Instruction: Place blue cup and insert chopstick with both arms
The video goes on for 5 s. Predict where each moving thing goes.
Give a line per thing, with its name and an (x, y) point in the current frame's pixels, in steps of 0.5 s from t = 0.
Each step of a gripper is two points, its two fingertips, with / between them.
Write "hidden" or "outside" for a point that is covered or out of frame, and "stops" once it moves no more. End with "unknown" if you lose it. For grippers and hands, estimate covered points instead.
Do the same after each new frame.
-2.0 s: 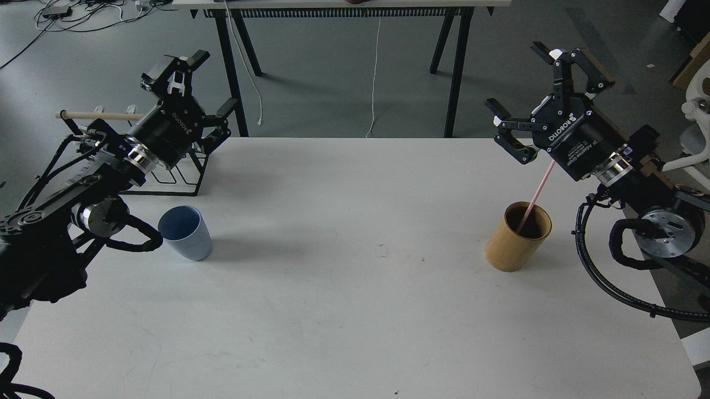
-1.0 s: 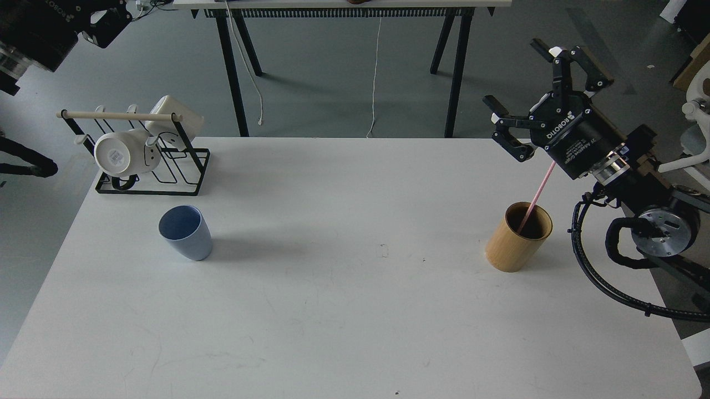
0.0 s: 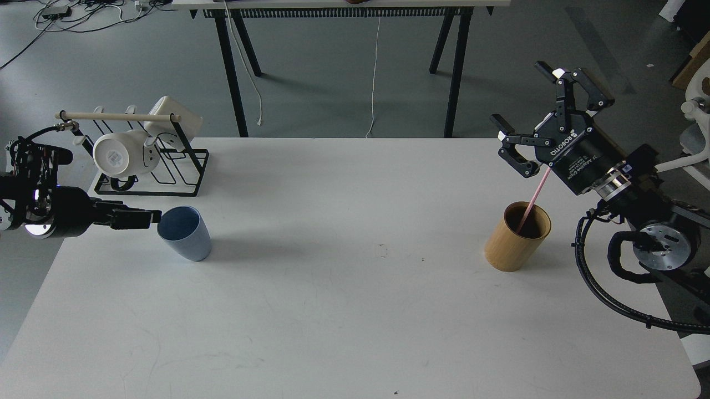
blue cup: (185, 233) (185, 233) (185, 233) (187, 233) (198, 231) (229, 211) (331, 174) (363, 191) (374, 215) (371, 216) (373, 221)
robot's left gripper: (151, 215)/(113, 205) (164, 219)/(129, 210) (174, 225)/(146, 218) (168, 222)/(167, 222) (168, 219)/(168, 219) (189, 197)/(189, 197) (300, 149)/(300, 149) (347, 168)/(347, 168) (359, 192)/(359, 192) (357, 194)/(354, 191) (360, 194)/(344, 180)
robot's right gripper: (540, 62)/(498, 110) (542, 69)/(500, 117) (544, 73)/(502, 120) (545, 76)/(504, 122) (545, 76)/(504, 122) (554, 67)/(511, 114) outside/(638, 39) outside/(656, 47) outside/(657, 52) outside/(655, 54) outside/(652, 58)

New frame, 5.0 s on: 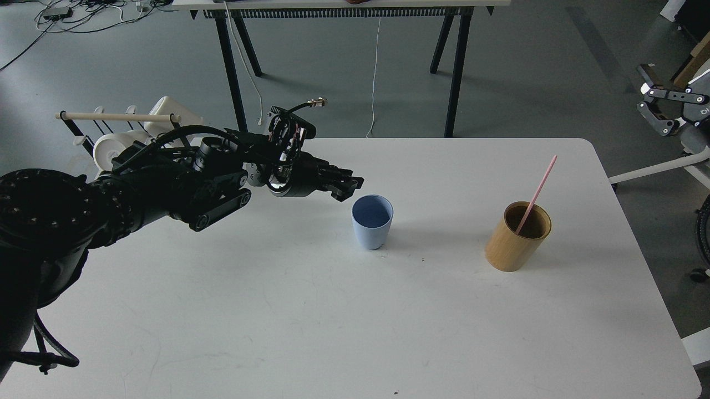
pink chopstick: (530, 206) (530, 206) (530, 206) (530, 206) (529, 206) (527, 205) (534, 202) (546, 198) (588, 132) (537, 108) (460, 135)
robot's left gripper: (360, 191)/(342, 176) (348, 76)/(334, 101) outside/(294, 31) (257, 16)/(283, 60) (255, 27)/(281, 70) (254, 28)/(279, 71) (251, 30)/(278, 72) (250, 32)/(277, 74) (243, 51)/(269, 91) (221, 94)/(243, 131) (219, 104)/(242, 140)
robot's right gripper: outside/(651, 59) outside (649, 125)/(681, 137) (552, 166)/(579, 176) (530, 170)/(546, 175) (524, 171)/(531, 174) (538, 173)/(538, 174) (558, 165)/(558, 165) (611, 95)/(611, 95) (490, 57)/(490, 57) (408, 99)/(408, 99)

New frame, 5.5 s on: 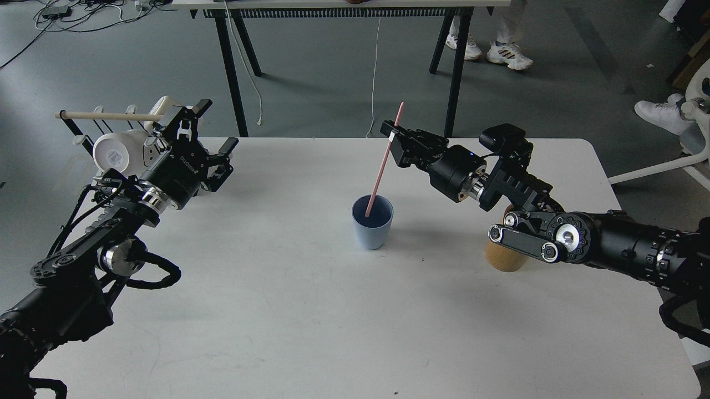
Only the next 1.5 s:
pink chopstick: (384, 162) (366, 190) stops
robot's right gripper: (386, 126)/(386, 126) (366, 142)/(395, 135) (433, 11)/(451, 33) outside/(545, 46)

